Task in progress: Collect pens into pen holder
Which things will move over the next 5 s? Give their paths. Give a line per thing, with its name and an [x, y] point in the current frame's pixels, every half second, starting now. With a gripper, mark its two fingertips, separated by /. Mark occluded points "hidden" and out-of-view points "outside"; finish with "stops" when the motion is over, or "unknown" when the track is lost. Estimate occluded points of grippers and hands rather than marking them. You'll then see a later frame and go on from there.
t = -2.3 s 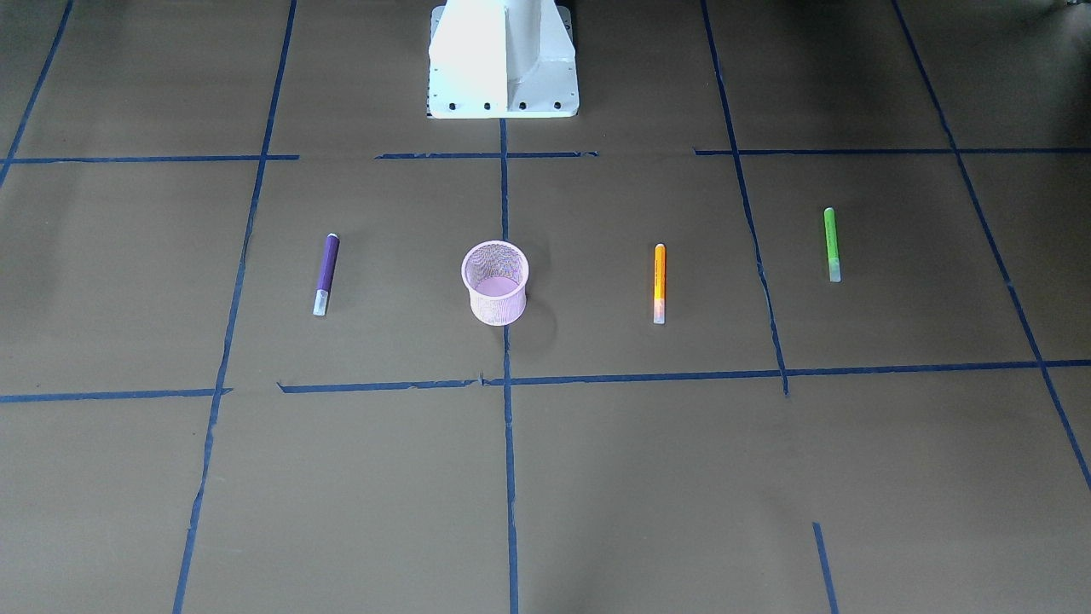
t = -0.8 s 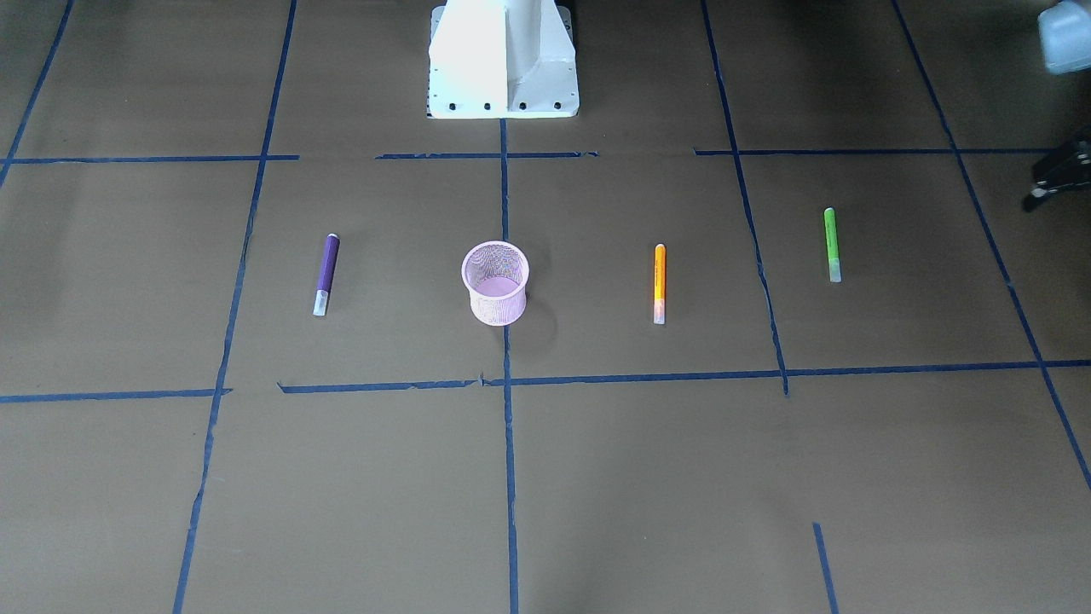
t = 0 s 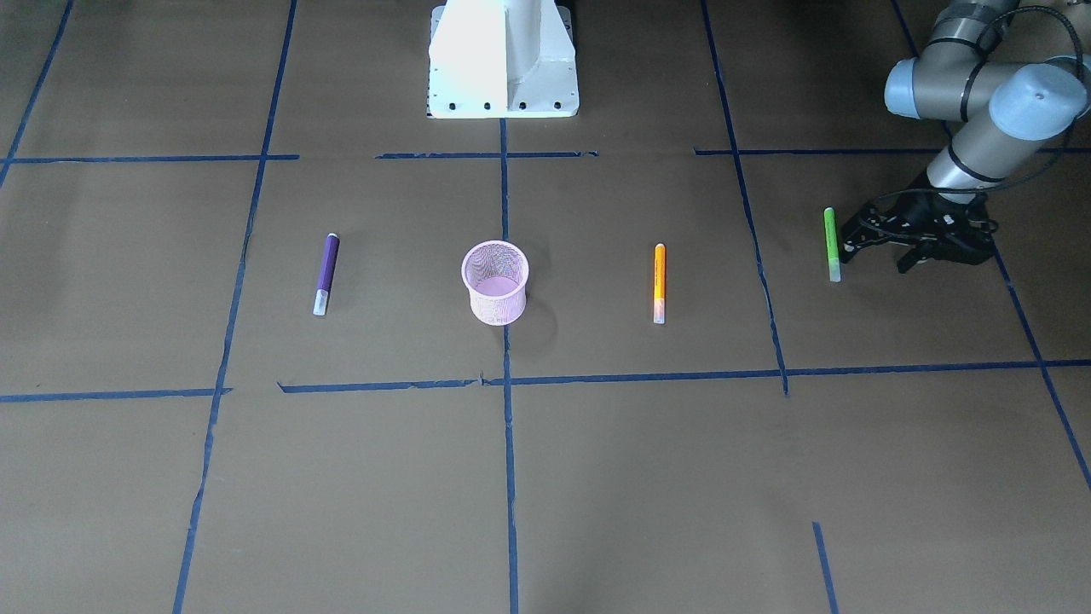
green pen: [832, 244] [832, 244] [833, 245] [837, 248] [810, 252] [765, 256] [670, 258] [586, 259] [543, 268] [500, 278] [489, 283]
robot's left gripper: [890, 269]/[837, 260] [864, 265]/[814, 256] [855, 263]/[809, 254] [842, 268]/[831, 266] [833, 266]/[823, 264] [762, 279]/[752, 274] [651, 288]/[640, 281] [511, 273]/[500, 265] [458, 291]/[446, 283] [468, 306]/[457, 298] [475, 302]/[461, 291]

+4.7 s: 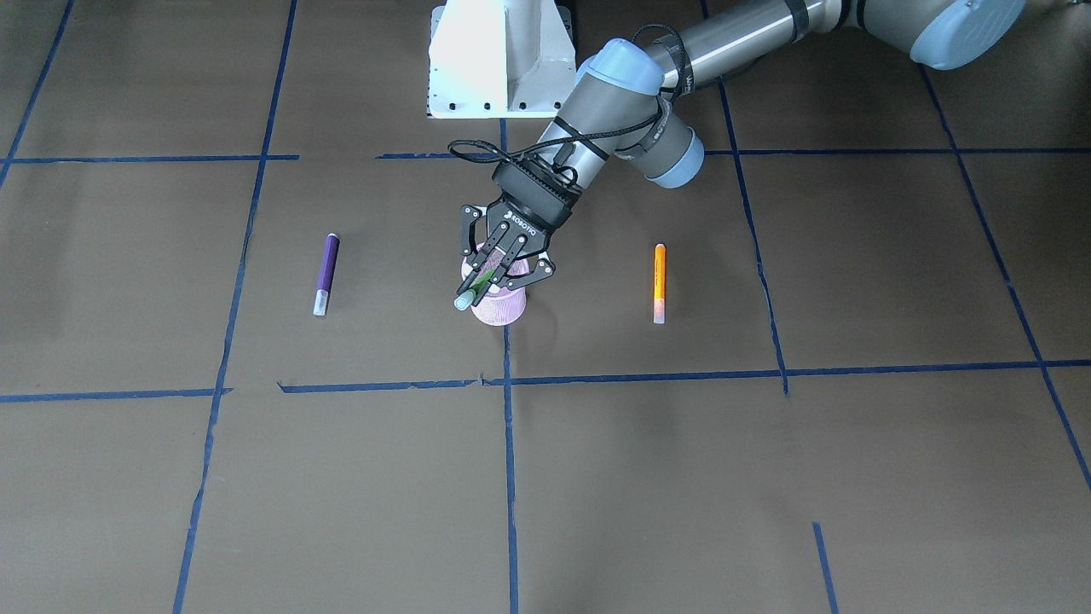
robot's left gripper: [471, 305]/[460, 296] [480, 303]/[458, 286] [489, 298]/[448, 265] [525, 284]/[467, 246] [588, 274]/[529, 238] [679, 257]/[617, 227] [696, 247]/[632, 218] [696, 246]/[632, 215] stops

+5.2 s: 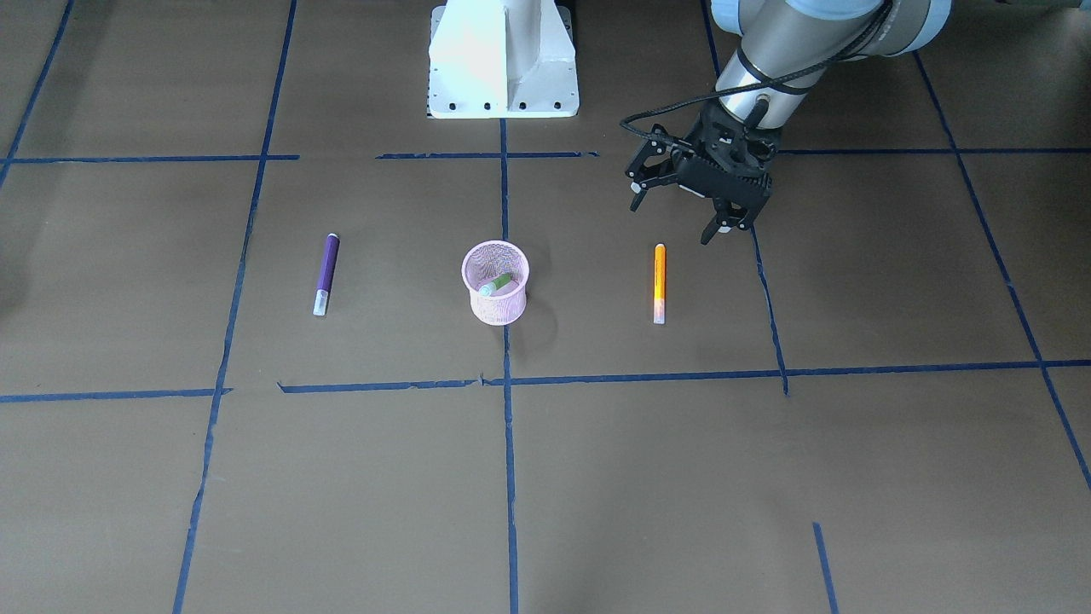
yellow pen: hidden hidden hidden [150, 307] [335, 289] [422, 278] [452, 270] [483, 261] [493, 266] [501, 271] [505, 273]
robot's left gripper: [701, 240]/[637, 210] [747, 246]/[682, 221] [787, 249]/[721, 224] [788, 249]/[722, 223] [786, 249]/[720, 223] [784, 247]/[717, 225] [781, 246]/[714, 225] [781, 246]/[713, 225] [779, 246]/[712, 225] [754, 247]/[690, 227] [701, 283]/[642, 265]
robot's right gripper: outside outside outside [161, 314]/[146, 324] [375, 297]/[361, 304] [466, 267]/[452, 271] [493, 271]/[480, 274] [500, 267]/[486, 271] [523, 253]/[478, 265] [497, 269]/[429, 283] [409, 286]/[334, 297]

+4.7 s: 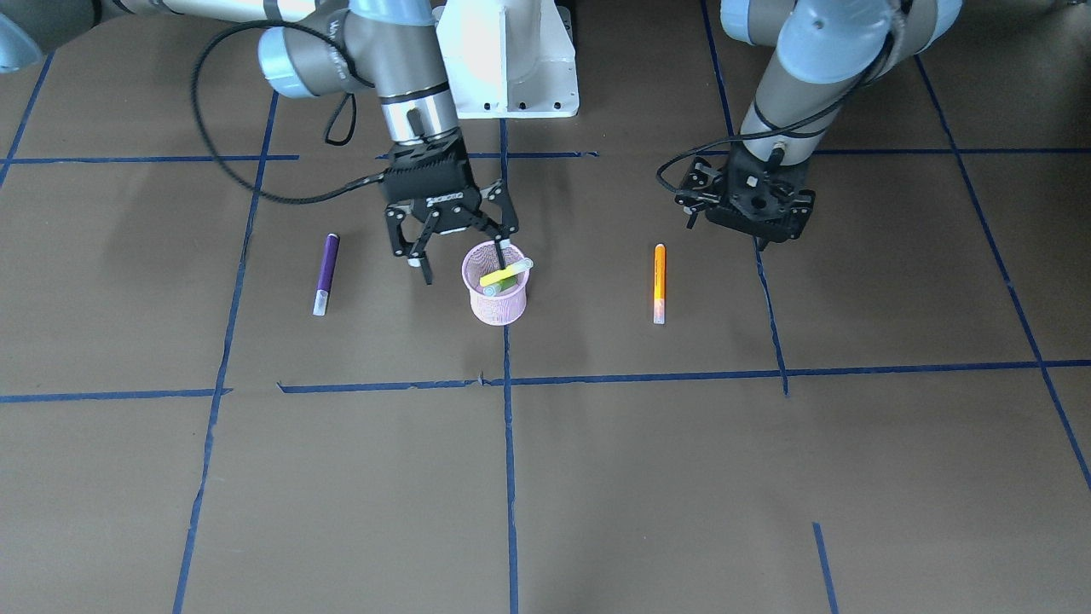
orange pen: [660, 283] [660, 283] [660, 283] [660, 283] [659, 282] [655, 280] [651, 277] [616, 269] [563, 258] [523, 255] [516, 268]
robot's left gripper: [734, 259]/[672, 238] [687, 292]/[633, 277] [673, 306]/[639, 299] [676, 308]/[643, 303] [671, 306]/[645, 302] [662, 303]/[652, 302] [639, 289]/[628, 287] [588, 277]/[575, 273] [551, 274]/[538, 272] [536, 268]/[525, 268] [533, 281]/[522, 281]
robot's right gripper: [463, 278]/[392, 288] [375, 291]/[298, 304] [322, 289]/[243, 305] [315, 284]/[236, 301] [314, 282]/[235, 300] [314, 280]/[235, 298] [314, 276]/[235, 294] stops

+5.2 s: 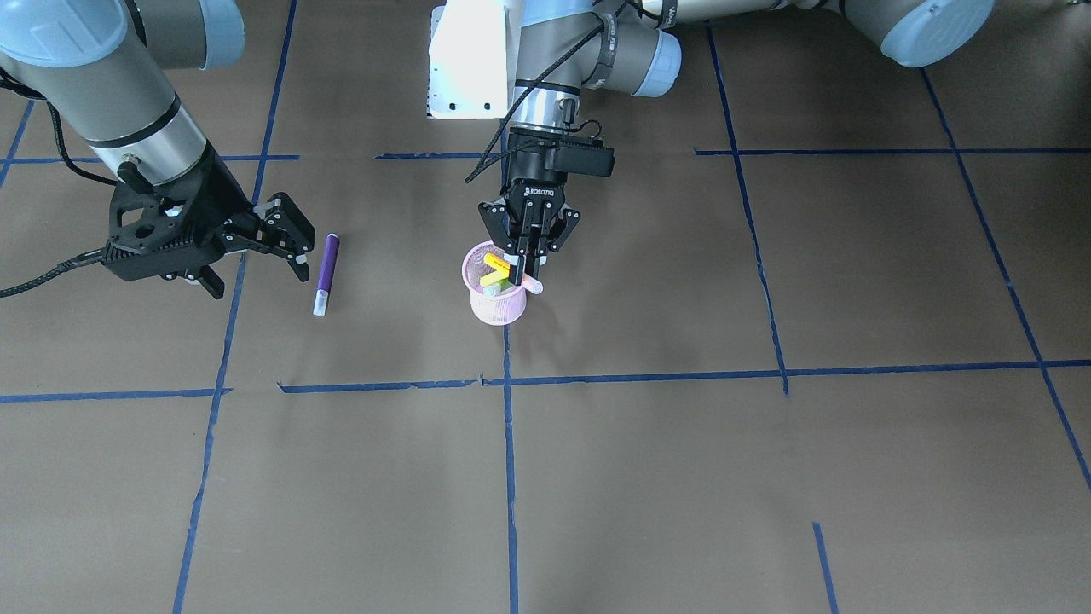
robot's left gripper: [527, 285]/[516, 285] [526, 287]/[506, 286] [538, 255]/[480, 250] [576, 217]/[507, 208] [641, 229]/[574, 214] [653, 230]/[586, 214] stops
robot's right gripper: [305, 276]/[227, 294] [304, 276]/[226, 294] [305, 275]/[226, 292] [325, 273]/[250, 285] [365, 289]/[299, 285] [359, 298]/[300, 292] [350, 301]/[303, 296] [341, 301]/[296, 296] [342, 298]/[302, 294] [346, 293]/[310, 290] [335, 294]/[324, 293]

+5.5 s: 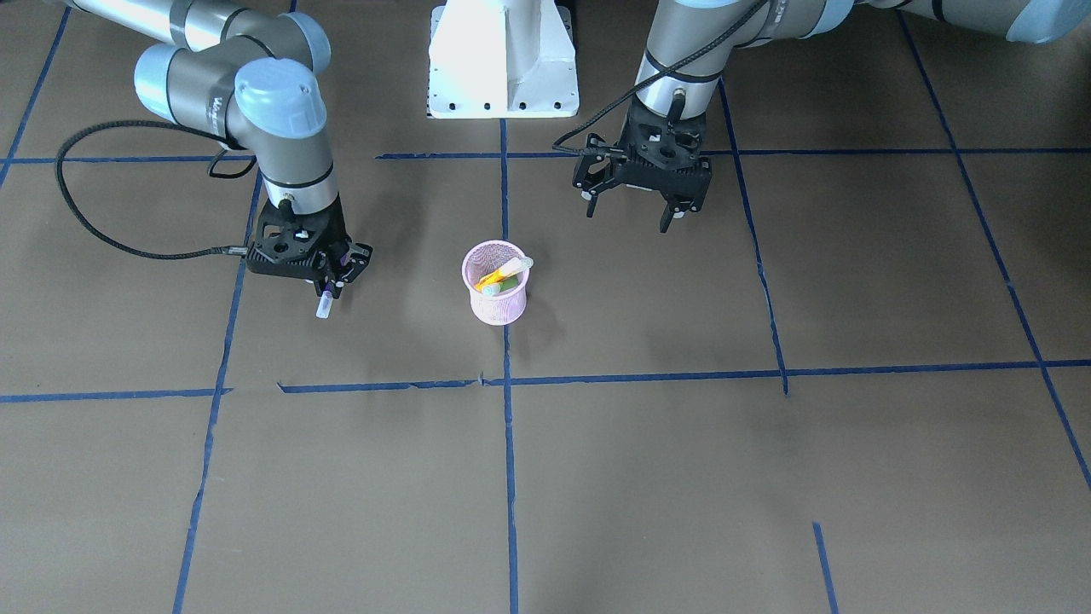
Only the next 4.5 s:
purple pen: [332, 280] [362, 270] [391, 259] [417, 260] [443, 267] [468, 274] [479, 277] stops
robot's left gripper: [660, 229]/[593, 215] [694, 227]/[627, 217] [712, 229]/[644, 218] [713, 229]/[645, 218] [712, 228]/[645, 217] [712, 228]/[645, 217] [712, 228]/[645, 217] [716, 230]/[649, 219] [786, 242]/[716, 225] [959, 244]/[885, 229]
robot's right gripper: [340, 295]/[328, 293] [351, 281]/[339, 280] [385, 271]/[373, 270] [435, 276]/[423, 274] [455, 287]/[443, 285] [464, 276]/[452, 275] [486, 271]/[432, 266] [451, 293]/[384, 283] [344, 293]/[269, 297] [152, 289]/[71, 312]

